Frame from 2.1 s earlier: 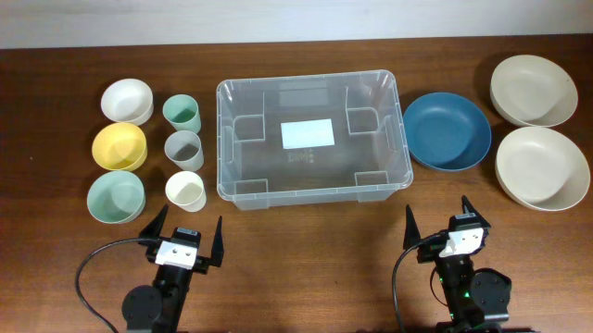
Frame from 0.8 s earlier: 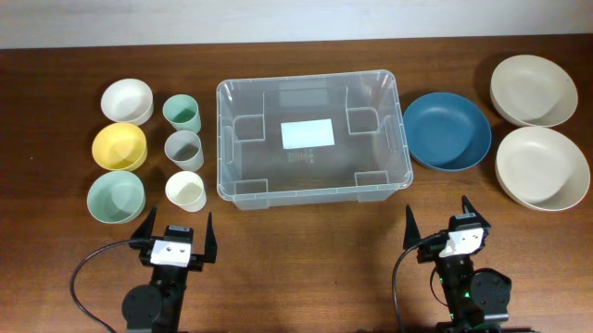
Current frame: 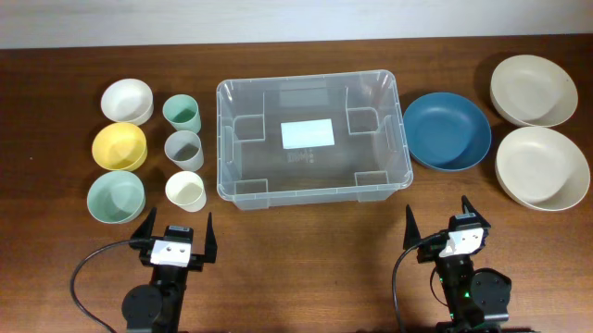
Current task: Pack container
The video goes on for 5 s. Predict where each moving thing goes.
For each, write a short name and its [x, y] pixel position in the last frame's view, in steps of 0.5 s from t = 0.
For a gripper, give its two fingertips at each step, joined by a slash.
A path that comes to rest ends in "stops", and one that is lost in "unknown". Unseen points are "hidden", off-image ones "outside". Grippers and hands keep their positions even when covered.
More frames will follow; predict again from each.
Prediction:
large cream bowl: [542, 168] [542, 168] [542, 168] [542, 168] [542, 168] [542, 168] [542, 168] [542, 168] [542, 168] [542, 169] [548, 184]
robot's right gripper: [409, 207]/[457, 199] [408, 207]/[457, 199] [412, 206]/[462, 197] [465, 212]/[532, 210] [486, 161]/[548, 179] [555, 166]/outside [567, 191]/[583, 237] [569, 180]/[582, 223] [549, 194]/[562, 235] [546, 206]/[553, 228] [560, 225]/[561, 230]

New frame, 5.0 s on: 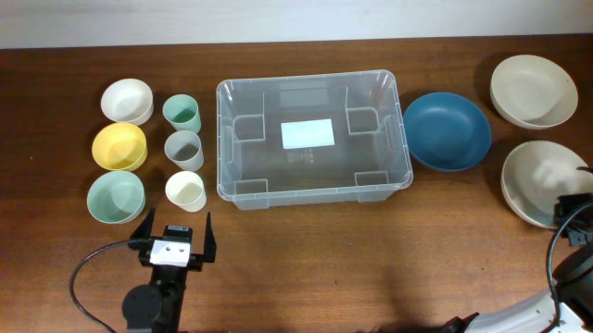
large cream bowl: [548, 184] [560, 175] [587, 146] [498, 72] [316, 114] [304, 123] [292, 132] [283, 139] [280, 144] [282, 147] [283, 148]
robot's right gripper: [559, 223]/[560, 230] [561, 227]/[561, 227] outside [497, 117]/[497, 117] [356, 131]/[356, 131] [330, 139]/[330, 139] [330, 148]/[330, 148] [319, 154]/[319, 154] [317, 153]/[321, 155] [316, 153]/[321, 155] [301, 148]/[331, 161]

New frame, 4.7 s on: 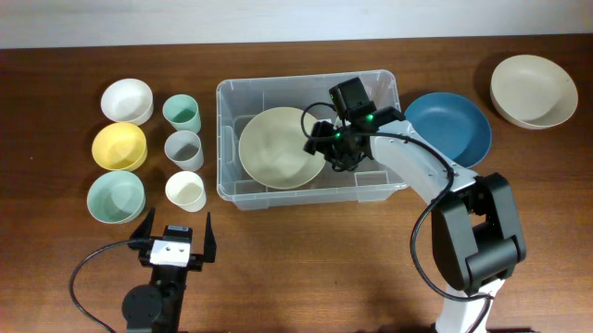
large blue bowl: [447, 131] [447, 131] [447, 131] [447, 131] [447, 131] [447, 131] [448, 132] [451, 134] [459, 135] [468, 137] [474, 139]
robot's right gripper: [305, 149]/[329, 160] [299, 139]/[331, 152] [403, 74]/[436, 100] [486, 118]/[514, 153] [471, 143]/[497, 174] [471, 151]/[490, 173] [473, 158]/[484, 171] [478, 164]/[478, 164] [495, 165]/[495, 165] [502, 168]/[508, 180] [490, 169]/[498, 180]

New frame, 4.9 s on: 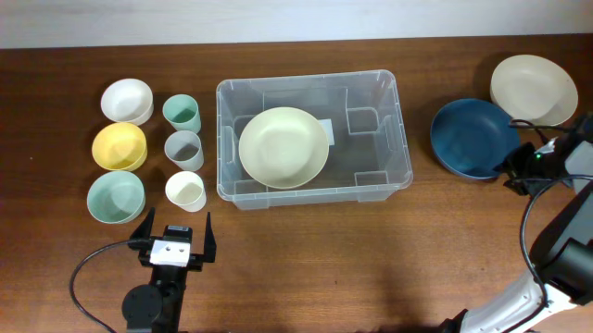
large blue bowl: [474, 139] [471, 142] [472, 142] [491, 124] [481, 83] [359, 93] [296, 116] [286, 125] [283, 133] [282, 139] [282, 142]
robot's right gripper: [494, 169]/[502, 181] [490, 173]/[495, 179] [491, 177]/[491, 177] [503, 160]/[503, 160] [502, 114]/[502, 114] [382, 115]/[382, 115] [329, 134]/[329, 134] [329, 139]/[329, 139] [320, 147]/[320, 147] stops

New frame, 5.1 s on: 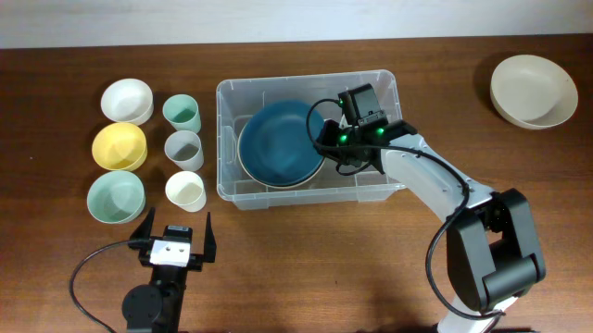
large beige bowl: [534, 91] [534, 91] [534, 91] [534, 91] [534, 91] [534, 91] [534, 93] [536, 102] [539, 115] stops
robot's right gripper: [315, 145]/[324, 149] [308, 142]/[328, 152] [310, 103]/[346, 113] [525, 56]/[559, 96] [561, 96]/[588, 134] [543, 105]/[566, 141] [537, 119]/[555, 155] [545, 138]/[567, 173] [553, 143]/[573, 178] [548, 140]/[563, 166] [531, 142]/[542, 160]

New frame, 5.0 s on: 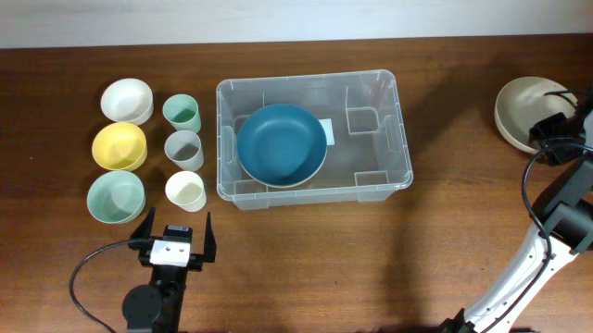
large beige bowl: [539, 116] [535, 92] [491, 59] [370, 54] [279, 103] [280, 125] [281, 133] [280, 139] [275, 132] [276, 138] [276, 142]
robot's right gripper: [531, 142]/[542, 160] [540, 146]/[540, 146] [539, 83]/[539, 83] [379, 71]/[379, 71] [318, 111]/[318, 111] [322, 132]/[322, 132] [319, 135]/[319, 135] [313, 138]/[321, 139] [316, 140]/[316, 140] [312, 140]/[315, 141] [311, 139]/[318, 141]

